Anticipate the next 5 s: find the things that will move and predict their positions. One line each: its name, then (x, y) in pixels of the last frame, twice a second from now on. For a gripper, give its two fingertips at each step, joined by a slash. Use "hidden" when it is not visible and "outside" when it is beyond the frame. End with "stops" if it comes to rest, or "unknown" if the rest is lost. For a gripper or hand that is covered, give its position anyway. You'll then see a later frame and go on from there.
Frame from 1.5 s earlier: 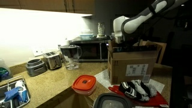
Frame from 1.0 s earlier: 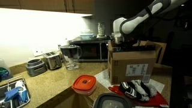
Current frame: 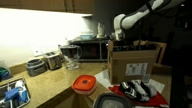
black robot gripper: (119, 59)/(127, 59) (120, 56)/(128, 56) (120, 53)/(129, 52) (121, 53)/(130, 53) (121, 59)/(130, 58) (121, 61)/(130, 60) (121, 62)/(129, 61) (121, 64)/(129, 63) (121, 66)/(129, 64) (120, 60)/(129, 60) (121, 52)/(130, 52)

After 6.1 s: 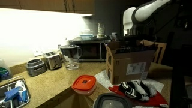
black robot gripper: (124, 56)/(133, 56) (126, 61)/(135, 60) (124, 62)/(133, 61) (123, 62)/(132, 61) (122, 61)/(131, 61) (122, 61)/(131, 61) (121, 59)/(130, 60) (121, 60)/(130, 61) (120, 64)/(129, 64) (119, 66)/(128, 67) (119, 69)/(128, 69)

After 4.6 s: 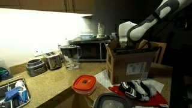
red oven mitt: hidden hidden hidden hidden hidden hidden hidden hidden (126, 51) (126, 46) (126, 39)
black robot gripper: (119, 67)/(128, 67) (119, 69)/(127, 70) (120, 70)/(126, 71) (122, 70)/(124, 71) (122, 70)/(124, 70) (123, 65)/(124, 66) (124, 56)/(126, 56) (126, 47)/(127, 48) (127, 40)/(128, 41) (127, 33)/(129, 34) (128, 26)/(130, 26)

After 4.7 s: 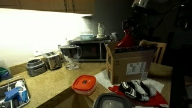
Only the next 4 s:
red oven mitt: (126, 44) (127, 37) (128, 32) (130, 29) (133, 33) (136, 40) (142, 64) (151, 93) (155, 97)
black robot gripper: (128, 31)/(129, 32) (128, 24)/(130, 24) (129, 18)/(130, 18) (130, 16)/(132, 16) (132, 24)/(134, 22) (135, 32)/(137, 30) (136, 43)/(135, 40) (136, 50)/(134, 44) (132, 53)/(136, 46)

